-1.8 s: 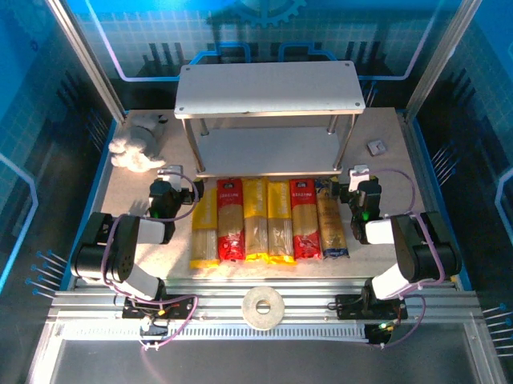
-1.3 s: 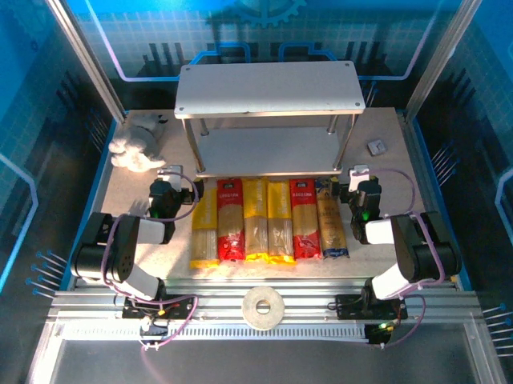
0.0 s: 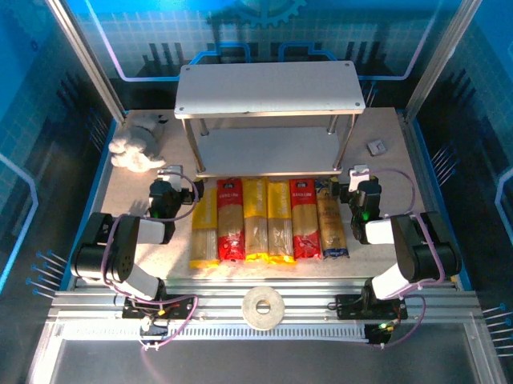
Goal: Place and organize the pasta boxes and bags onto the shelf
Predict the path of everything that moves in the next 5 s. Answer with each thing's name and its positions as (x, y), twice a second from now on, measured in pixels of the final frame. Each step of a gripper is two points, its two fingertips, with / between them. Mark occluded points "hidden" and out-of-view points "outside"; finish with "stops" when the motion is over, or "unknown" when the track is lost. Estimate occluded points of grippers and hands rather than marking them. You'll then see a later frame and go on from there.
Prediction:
robot's left gripper: (170, 178)/(197, 179) (170, 178)/(197, 179) (170, 178)/(197, 179) (170, 178)/(197, 179) (170, 178)/(196, 179) (161, 172)/(190, 171) (174, 195)/(202, 193) stops
robot's right gripper: (336, 178)/(364, 177) (336, 178)/(364, 177) (336, 178)/(364, 177) (336, 178)/(363, 176) (336, 179)/(363, 177) (338, 158)/(367, 158) (314, 213)/(344, 212) (324, 222)/(350, 222) (320, 226)/(346, 226) (321, 227)/(338, 227) (329, 226)/(337, 226)

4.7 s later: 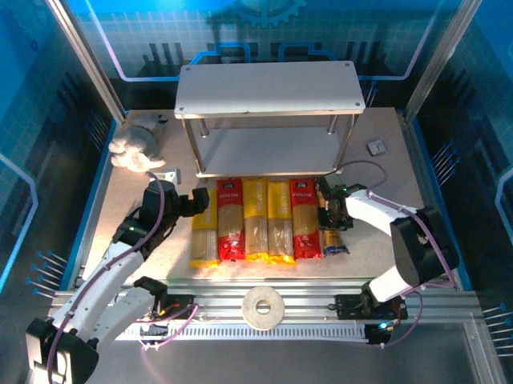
dark blue spaghetti bag: (330, 216) (334, 203) (324, 180) (315, 160) (312, 152) stops
robot's left gripper: (174, 194)/(202, 191) (174, 194)/(202, 191) (174, 193)/(203, 190) (174, 192)/(203, 189) (174, 192)/(203, 189) (174, 192)/(202, 189) (174, 192)/(203, 189) (183, 199)/(211, 197) (187, 199)/(215, 197) stops
robot's right gripper: (324, 226)/(334, 226) (331, 218)/(339, 218) (319, 188)/(326, 187) (310, 168)/(317, 168) (310, 160)/(316, 160) (302, 154)/(318, 152) (301, 153)/(326, 151) (305, 204)/(332, 200) (297, 229)/(323, 226) (293, 232)/(319, 229) (299, 231)/(313, 229)

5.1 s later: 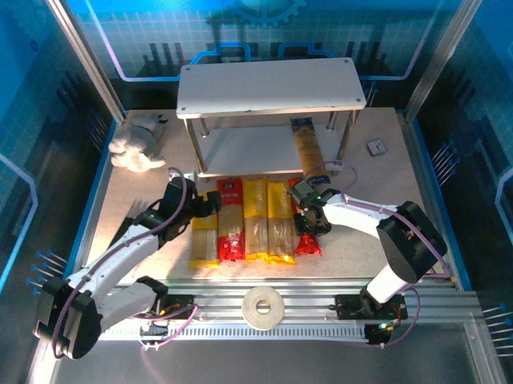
red spaghetti bag: (304, 217) (305, 223) (295, 202) (290, 175) (286, 154) stops
robot's left gripper: (187, 199)/(215, 197) (188, 198)/(215, 196) (189, 198)/(216, 195) (189, 197)/(216, 195) (188, 198)/(216, 196) (187, 199)/(215, 197) (187, 203)/(215, 201) (185, 222)/(213, 216) (188, 235)/(215, 228) (191, 234)/(211, 230) (204, 232)/(212, 231)
robot's right gripper: (301, 230)/(312, 229) (306, 234)/(313, 232) (297, 214)/(303, 213) (286, 178)/(292, 177) (286, 164)/(292, 163) (278, 159)/(292, 157) (275, 157)/(301, 154) (289, 166)/(317, 162) (291, 172)/(319, 168) stops

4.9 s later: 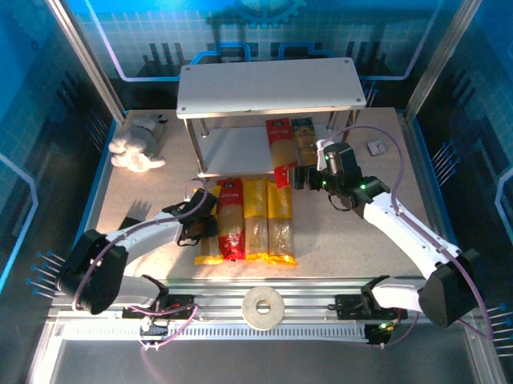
yellow spaghetti bag: (208, 225) (204, 225) (231, 187) (247, 164) (253, 152) stops
robot's left gripper: (204, 230)/(213, 228) (200, 229)/(208, 228) (227, 191)/(235, 190) (245, 166)/(252, 165) (248, 157)/(256, 156) (244, 150)/(263, 146) (240, 166)/(266, 166) (214, 212)/(242, 211) (216, 223)/(244, 221) (216, 224)/(238, 222) (220, 221)/(229, 220)
robot's right gripper: (294, 173)/(321, 169) (296, 171)/(324, 168) (299, 174)/(326, 171) (302, 177)/(330, 172) (306, 179)/(334, 174) (311, 179)/(339, 175) stops

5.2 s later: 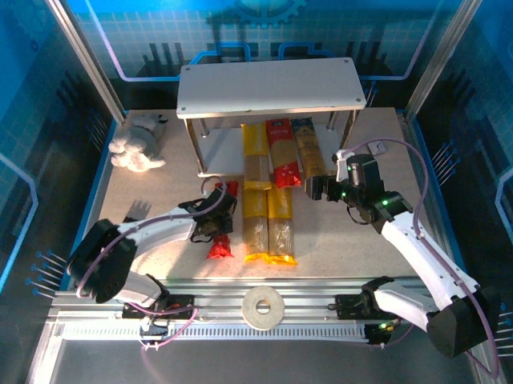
red spaghetti bag: (223, 220) (211, 218) (216, 183) (226, 154) stops
robot's left gripper: (217, 225)/(226, 224) (207, 224)/(215, 224) (211, 187)/(219, 186) (221, 160)/(228, 159) (223, 158)/(230, 156) (215, 155)/(240, 151) (221, 165)/(248, 164) (211, 181)/(241, 184) (197, 192)/(227, 193) (189, 194)/(219, 194) (190, 194)/(219, 194)
robot's right gripper: (311, 182)/(339, 179) (309, 181)/(337, 179) (308, 182)/(336, 180) (308, 182)/(336, 180) (309, 184)/(337, 181) (311, 184)/(339, 181) (307, 193)/(335, 190) (282, 231)/(308, 226) (268, 227)/(294, 221) (269, 228)/(291, 223) (287, 236)/(302, 232)

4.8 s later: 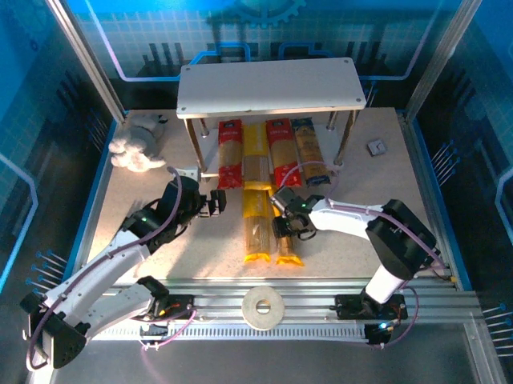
yellow spaghetti bag: (284, 225) (293, 231) (293, 230) (305, 175) (317, 121) (322, 78) (321, 59) (318, 73) (317, 80) stops
robot's left gripper: (189, 194)/(219, 194) (191, 195)/(220, 195) (190, 194)/(219, 194) (194, 187)/(223, 187) (196, 176)/(226, 176) (196, 176)/(226, 177) (194, 176)/(223, 176) (195, 177)/(224, 176) (196, 178)/(225, 178) (223, 220)/(251, 225) (240, 224)/(267, 226)
robot's right gripper: (280, 230)/(294, 226) (285, 241)/(310, 234) (294, 237)/(298, 236) (314, 245)/(320, 243) (325, 158)/(332, 155) (322, 91)/(330, 89) (319, 75)/(326, 73) (317, 73)/(332, 70) (309, 70)/(336, 66) (313, 76)/(349, 68) (305, 132)/(337, 120)

